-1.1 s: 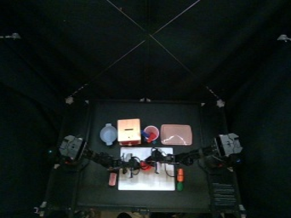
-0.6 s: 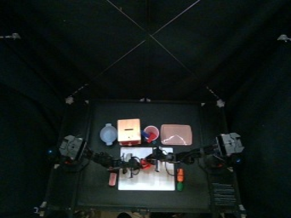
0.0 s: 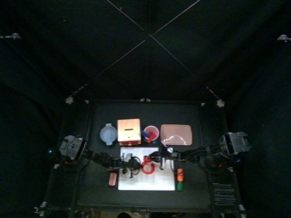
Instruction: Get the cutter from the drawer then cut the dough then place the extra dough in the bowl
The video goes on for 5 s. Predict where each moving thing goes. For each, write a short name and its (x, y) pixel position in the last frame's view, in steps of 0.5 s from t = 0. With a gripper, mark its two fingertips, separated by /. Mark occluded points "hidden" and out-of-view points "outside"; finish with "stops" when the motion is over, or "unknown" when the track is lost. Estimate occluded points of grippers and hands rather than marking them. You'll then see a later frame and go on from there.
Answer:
red dough ring: (148, 167) (148, 167) (148, 167) (148, 167) (148, 167) (148, 167) (148, 167) (140, 161) (127, 150) (113, 140) (110, 137)
red round cutter: (147, 159) (157, 159) (159, 160) stops
left gripper: (143, 167)/(142, 166) (143, 168)/(143, 165) (144, 167)/(144, 163) (145, 166)/(145, 161) (146, 166)/(145, 161) (146, 166)/(146, 161) (146, 166)/(146, 162) (139, 159)/(139, 156) (126, 148)/(125, 146) (113, 137)/(112, 136) (110, 136)/(109, 134)
right gripper: (147, 157)/(148, 159) (156, 157)/(157, 159) (157, 156)/(158, 160) (157, 155)/(160, 162) stops

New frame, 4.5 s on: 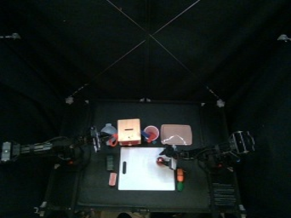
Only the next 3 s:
red dough ring: (113, 140) (110, 137) (106, 134) stops
left gripper: (113, 137)/(112, 136) (110, 136)/(109, 134) (107, 136)/(106, 133) (106, 136)/(105, 131) (106, 137)/(104, 129) stops

